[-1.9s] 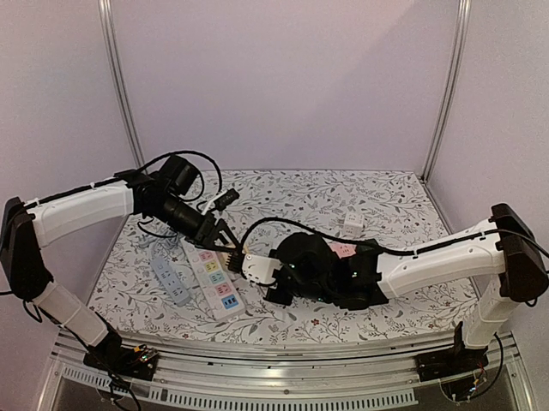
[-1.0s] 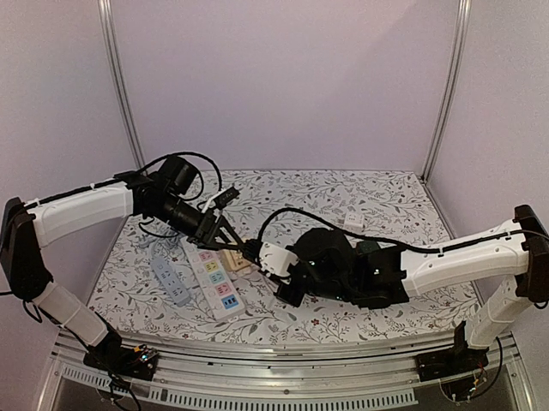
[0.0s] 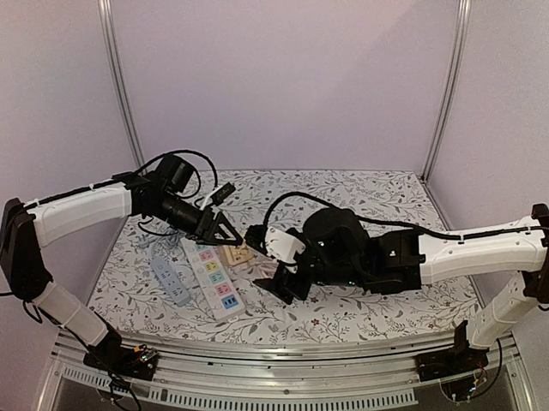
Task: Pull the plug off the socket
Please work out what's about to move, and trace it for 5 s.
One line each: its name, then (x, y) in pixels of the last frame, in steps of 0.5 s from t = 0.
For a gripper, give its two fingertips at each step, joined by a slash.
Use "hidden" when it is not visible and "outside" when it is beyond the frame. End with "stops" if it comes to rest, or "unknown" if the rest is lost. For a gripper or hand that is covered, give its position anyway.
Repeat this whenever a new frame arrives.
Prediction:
robot's right gripper: (255, 282)/(270, 248) (244, 283)/(258, 248) (249, 283)/(257, 262) (248, 283)/(254, 265) (244, 292)/(250, 271) (247, 288)/(254, 268) (252, 281)/(262, 262) (261, 288)/(281, 249) (252, 282)/(266, 248) (261, 263)/(262, 259) (258, 273)/(259, 269)

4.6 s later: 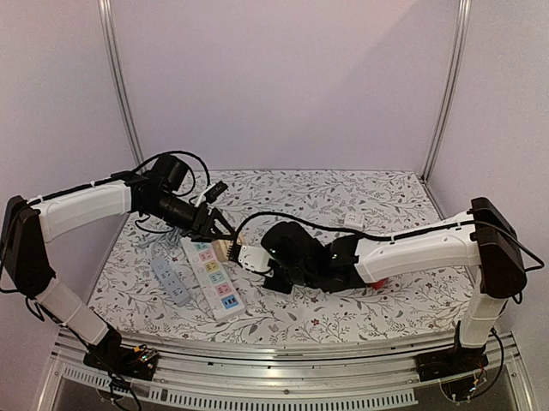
robot's left gripper: (227, 240)/(236, 237) (226, 244)/(234, 239) (227, 243)/(235, 238) (230, 238)/(238, 236) (224, 236)/(233, 233) (221, 234)/(229, 231) (224, 230)/(232, 228) (222, 225)/(232, 225) (215, 231)/(226, 229) (220, 229)/(230, 227) (229, 226)/(238, 227)
robot's right gripper: (259, 266)/(260, 262) (257, 280)/(258, 276) (257, 280)/(258, 276) (261, 268)/(263, 265) (255, 275)/(256, 271) (250, 277)/(252, 273) (257, 263)/(259, 260) (254, 264)/(256, 260) (243, 279)/(245, 275) (249, 272)/(252, 268) (259, 260)/(261, 257)

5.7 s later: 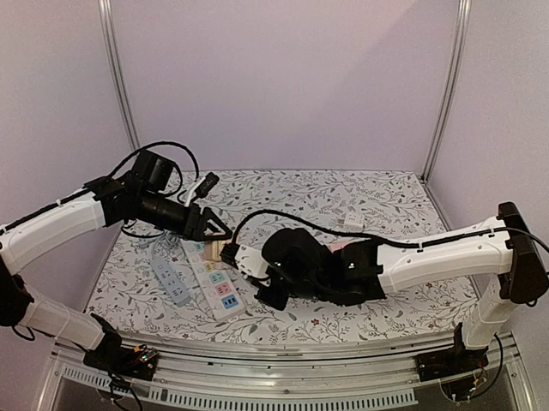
beige cube socket: (220, 248) (217, 242) (220, 243) (223, 247) (224, 249) (224, 248) (223, 246) (224, 245) (230, 239) stops
pink round power strip with cord and plug: (275, 268) (275, 267) (276, 267) (277, 270) (275, 274) (274, 276) (273, 277) (274, 278) (279, 277) (281, 278) (278, 282)
robot's left gripper: (219, 233)/(229, 234) (207, 225)/(221, 225) (219, 231)/(230, 233) (222, 232)/(232, 235) (225, 235)/(233, 237) (226, 233)/(234, 235) (223, 231)/(231, 231) (221, 235)/(230, 232) (231, 224)/(238, 224) (231, 224)/(238, 223) (232, 232)/(236, 227)
robot's right gripper: (246, 282)/(248, 278) (252, 287)/(269, 252) (254, 252)/(271, 227) (249, 274)/(260, 248) (246, 281)/(253, 259) (242, 276)/(244, 271) (242, 275)/(242, 273) (242, 277)/(242, 276) (254, 263)/(255, 262) (254, 267)/(255, 266) (253, 275)/(254, 273)

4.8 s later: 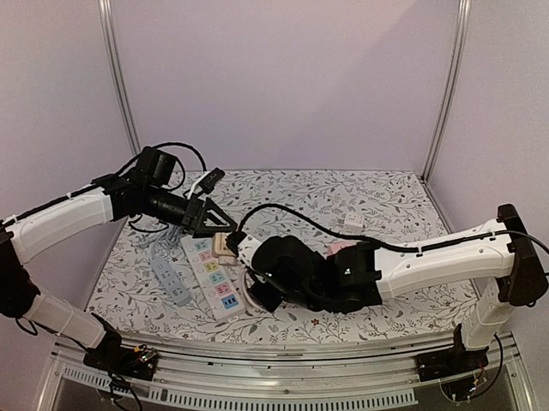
beige cube socket: (228, 244) (235, 238) (237, 239) (240, 243) (248, 243) (262, 229) (276, 216) (262, 241) (260, 251) (258, 254) (257, 243)
pink round power strip with cord and plug: (277, 282) (284, 279) (285, 280) (286, 282) (290, 281) (292, 279) (297, 273) (281, 311) (282, 317) (281, 319) (284, 301)
robot's left gripper: (229, 231)/(235, 227) (236, 225)/(239, 222) (236, 226)/(241, 223) (237, 234)/(242, 229) (245, 232)/(251, 231) (224, 221)/(241, 223) (243, 235)/(248, 246) (251, 247)/(253, 267) (255, 261)/(255, 276) (256, 266)/(256, 277) (254, 247)/(257, 258)
robot's right gripper: (249, 276)/(250, 274) (263, 262)/(265, 260) (262, 267)/(263, 265) (261, 272)/(262, 271) (270, 270)/(271, 269) (275, 268)/(276, 267) (285, 252)/(286, 251) (282, 274)/(282, 274) (281, 281)/(281, 281) (279, 283)/(280, 283) (281, 262)/(282, 261)

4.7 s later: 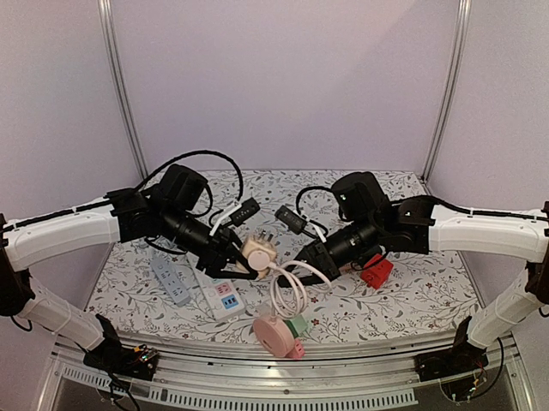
beige cube socket: (257, 254) (257, 238) (254, 230) (249, 233) (244, 236) (244, 238) (245, 239) (246, 241) (246, 243) stops
pink round power strip with cord and plug: (280, 319) (286, 292) (292, 277) (298, 278) (304, 279) (305, 279) stops
robot's left gripper: (255, 264)/(256, 276) (256, 240)/(259, 250) (248, 236)/(257, 244) (237, 239)/(248, 246) (238, 248)/(250, 253) (245, 238)/(256, 243) (241, 252)/(253, 258) (242, 253)/(254, 259) (242, 254)/(253, 260) (240, 257)/(251, 263) (239, 258)/(250, 264)
robot's right gripper: (280, 282)/(280, 281) (283, 253)/(284, 252) (279, 250)/(280, 249) (287, 245)/(310, 229) (264, 238)/(290, 227) (260, 231)/(290, 223) (263, 231)/(286, 225) (255, 241)/(275, 237) (249, 242)/(268, 238) (248, 246)/(264, 243) (250, 246)/(262, 243)

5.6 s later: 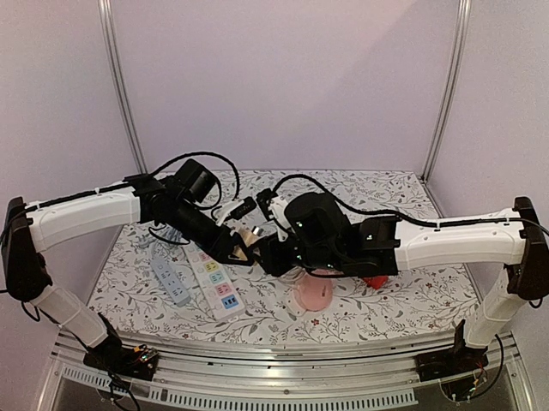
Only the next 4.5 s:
beige cube socket: (245, 246) (246, 247) (246, 247) (249, 246) (252, 248) (253, 248) (254, 250) (252, 248) (252, 248) (254, 254)
robot's left gripper: (242, 257)/(252, 263) (242, 259)/(252, 265) (241, 260)/(251, 266) (247, 258)/(256, 264) (247, 258)/(256, 264) (248, 261)/(257, 266) (248, 262)/(258, 267) (250, 263)/(258, 266) (251, 263)/(257, 264) (253, 269)/(258, 271)
robot's right gripper: (248, 252)/(263, 245) (249, 259)/(265, 249) (252, 257)/(263, 249) (259, 253)/(271, 246) (257, 258)/(269, 250) (258, 257)/(270, 249) (260, 258)/(271, 250) (260, 261)/(270, 251) (259, 269)/(277, 249) (260, 266)/(275, 249)

